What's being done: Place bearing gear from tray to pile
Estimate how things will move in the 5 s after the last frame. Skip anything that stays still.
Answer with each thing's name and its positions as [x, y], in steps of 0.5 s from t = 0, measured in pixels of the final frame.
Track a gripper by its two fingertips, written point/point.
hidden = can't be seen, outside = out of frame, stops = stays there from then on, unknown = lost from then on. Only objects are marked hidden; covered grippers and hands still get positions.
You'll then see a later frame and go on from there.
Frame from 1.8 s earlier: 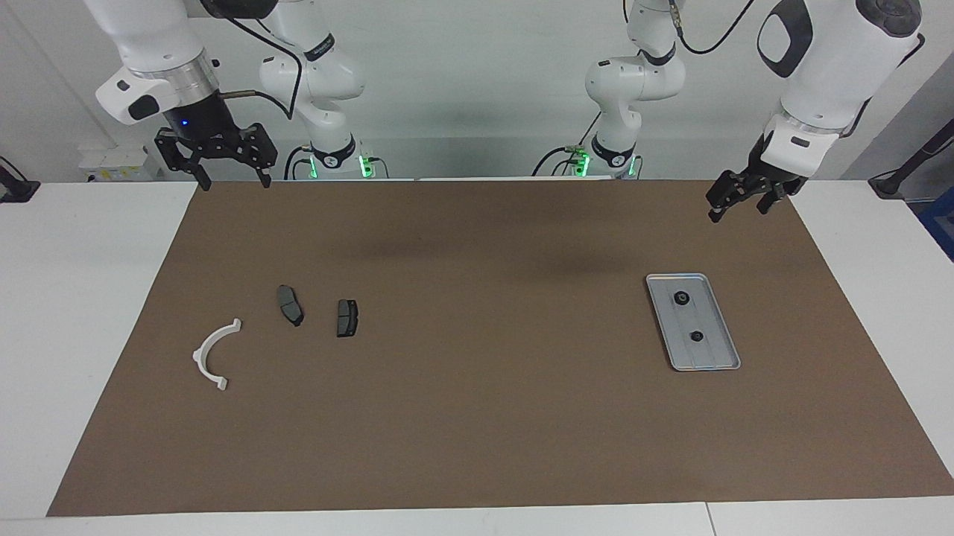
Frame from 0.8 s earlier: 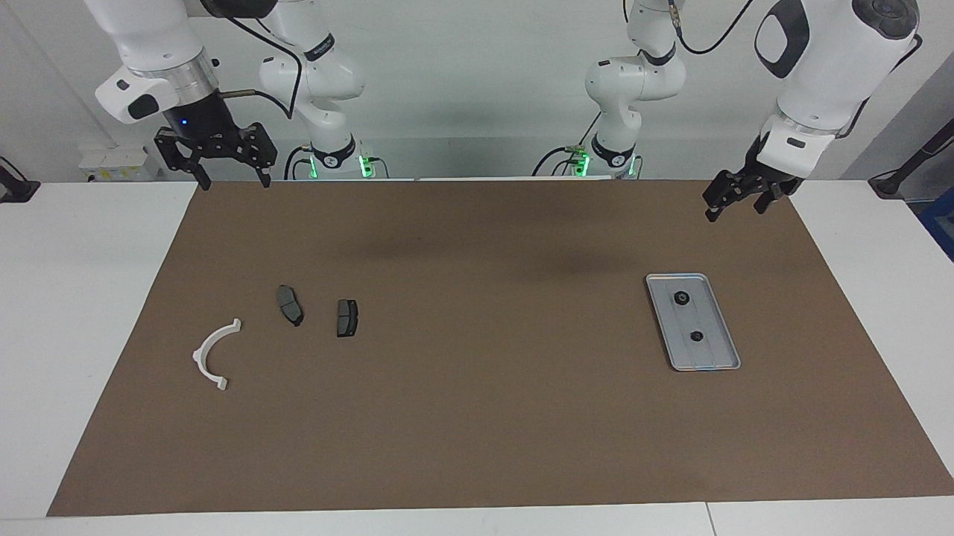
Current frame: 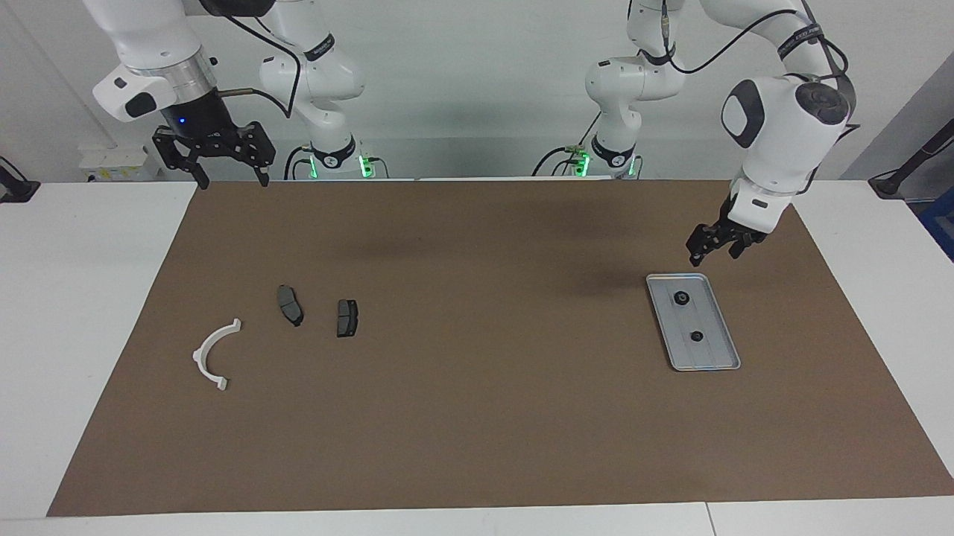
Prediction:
larger black bearing gear: [681, 298] [681, 298] [681, 298] [681, 298] [681, 298] [669, 298] [603, 298] [536, 309] [525, 316] stops
robot's left gripper: [696, 263]/[732, 255] [680, 285]/[709, 279] [671, 298]/[693, 293] [669, 302]/[691, 297] [674, 302]/[686, 299] [675, 302]/[689, 298] [580, 302]/[593, 296] [522, 320]/[535, 314] [521, 324]/[533, 318] [519, 322]/[531, 316] [514, 324]/[539, 311]
robot's right gripper: [207, 185]/[263, 183] [208, 185]/[264, 182] [215, 184]/[271, 181] [217, 184]/[273, 181] [216, 184]/[272, 181] [221, 186]/[278, 182] [222, 186]/[278, 182] [223, 186]/[280, 182] [233, 187]/[288, 182] [259, 185]/[310, 186] [298, 201]/[346, 205]

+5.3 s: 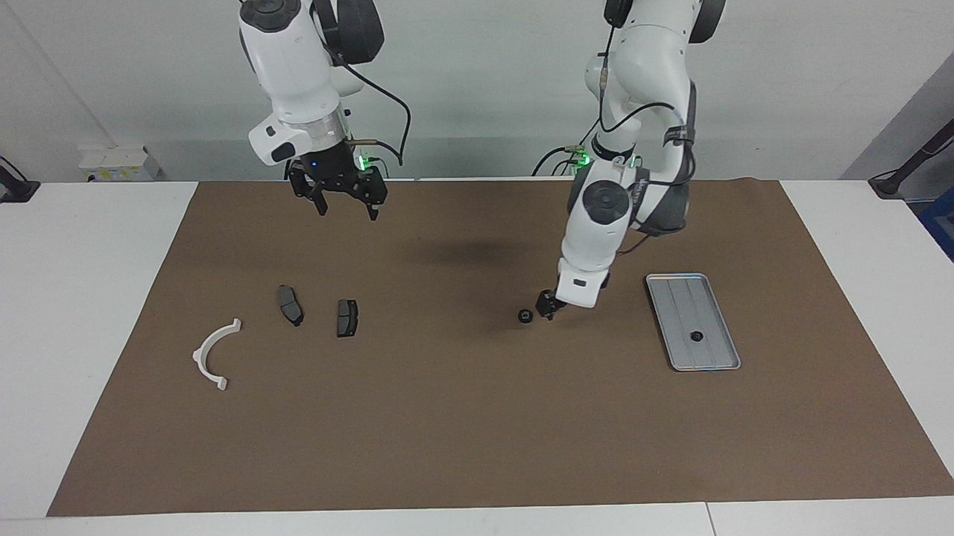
robot's left gripper: [551, 318]/[585, 301] [648, 309]/[684, 297] [683, 322]/[716, 315] [686, 334]/[716, 328] [684, 337]/[711, 331] [684, 338]/[707, 333] [688, 338]/[703, 335] [689, 339]/[703, 336] [689, 340]/[704, 337] [691, 340]/[700, 338] [698, 336]/[707, 334]
robot's right gripper: [326, 212]/[373, 217] [411, 249]/[453, 258] [467, 293]/[508, 304] [499, 303]/[539, 316] [511, 303]/[549, 315] [511, 311]/[549, 323] [509, 315]/[547, 328] [507, 317]/[544, 330] [510, 314]/[546, 327] [516, 315]/[542, 325] [521, 317]/[535, 322]

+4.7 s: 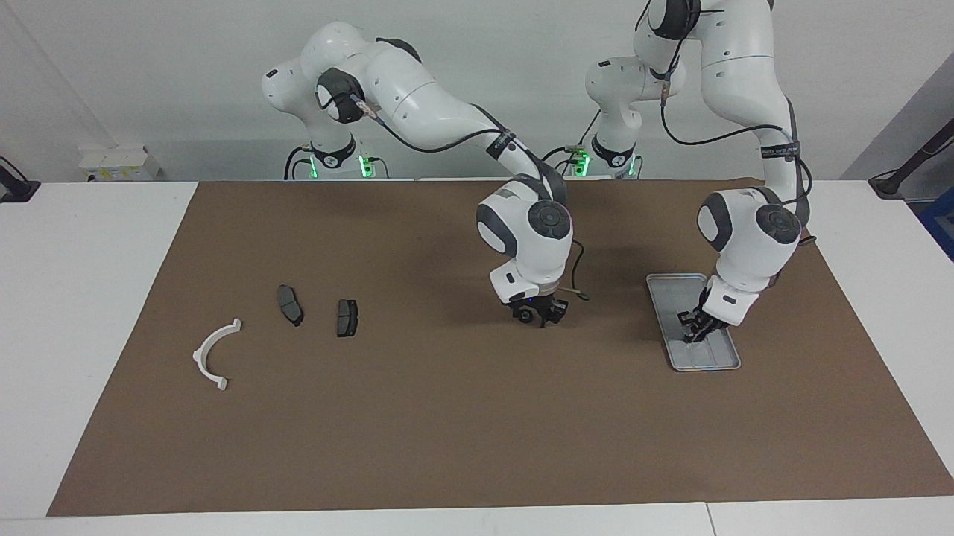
larger black bearing gear: [525, 316] [508, 318] [469, 311] [371, 299] [303, 333] [299, 369] [303, 378] stops
smaller black bearing gear: [696, 337] [692, 331] [659, 325] [570, 312] [519, 309] stops
robot's left gripper: [692, 337]/[702, 335] [697, 334]/[706, 332] [658, 330]/[666, 326] [528, 307]/[537, 302] [519, 321]/[528, 316] [516, 318]/[524, 314] [513, 319]/[526, 313] [575, 313]/[607, 292] [677, 252]/[715, 234] [707, 226]/[747, 212] [718, 239]/[756, 225]
robot's right gripper: [521, 317]/[535, 323] [518, 318]/[532, 323] [455, 312]/[471, 316] [328, 295]/[348, 294] [281, 349]/[300, 346] [291, 375]/[308, 372] [293, 382]/[310, 380] [291, 353]/[333, 350] [403, 279]/[447, 289] [465, 259]/[506, 273] [498, 279]/[536, 293]

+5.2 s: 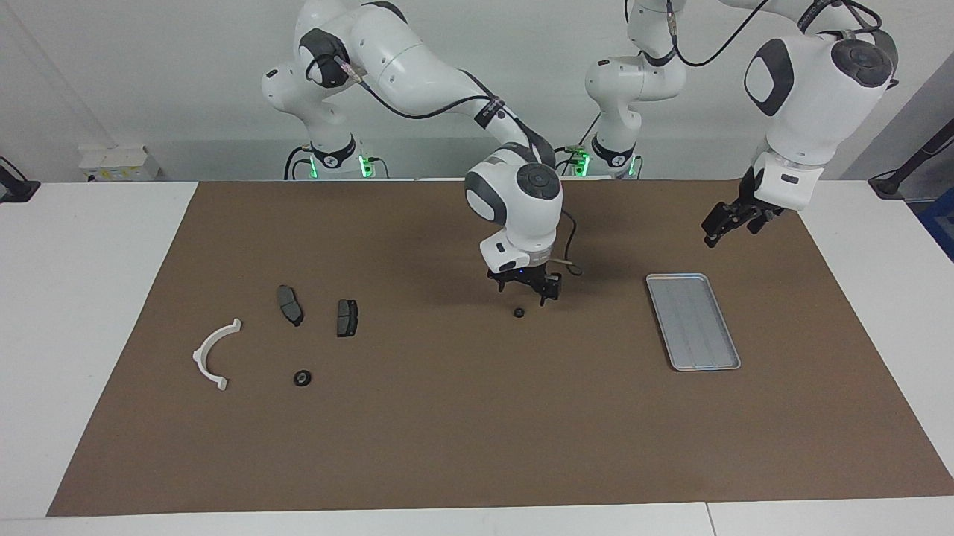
smaller black bearing gear: [519, 313] [519, 313] [519, 313] [519, 313] [503, 315] [486, 317] [361, 319] [272, 342] [260, 373] [262, 386] [262, 387]
robot's left gripper: [713, 243]/[752, 230] [713, 240]/[753, 227] [713, 240]/[752, 227] [713, 228]/[754, 215] [717, 214]/[760, 204] stops
robot's right gripper: [503, 290]/[540, 303] [500, 298]/[537, 311] [500, 301]/[535, 314] [505, 306]/[533, 316] [515, 310]/[524, 313] [482, 314]/[492, 317] [350, 305]/[363, 305] [251, 343]/[264, 341] [252, 373]/[264, 370] [256, 385]/[267, 382] [242, 374]/[281, 366]

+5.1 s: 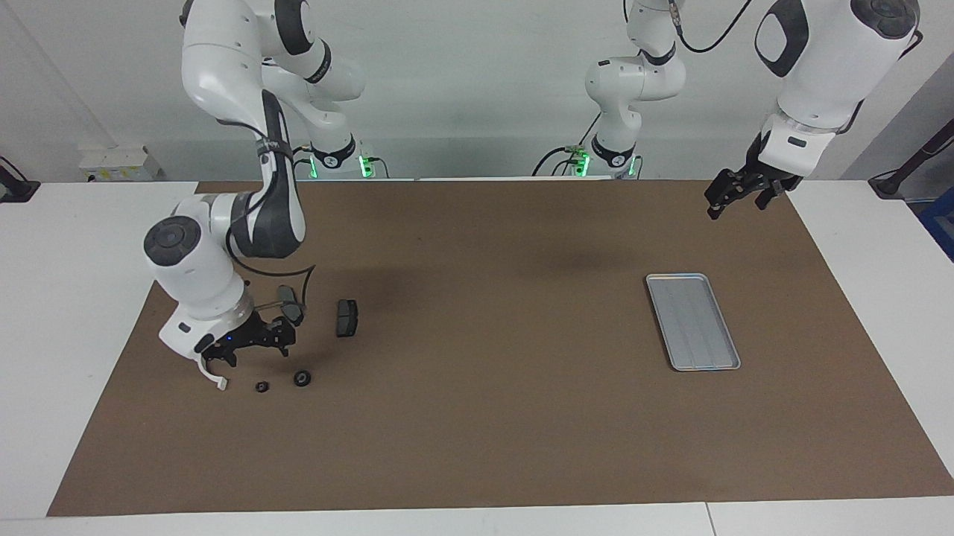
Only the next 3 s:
robot's right gripper: [237, 364]/[283, 355] [211, 281]/[268, 272] [213, 223]/[269, 216] [204, 201]/[261, 196] [200, 182]/[258, 178] stops

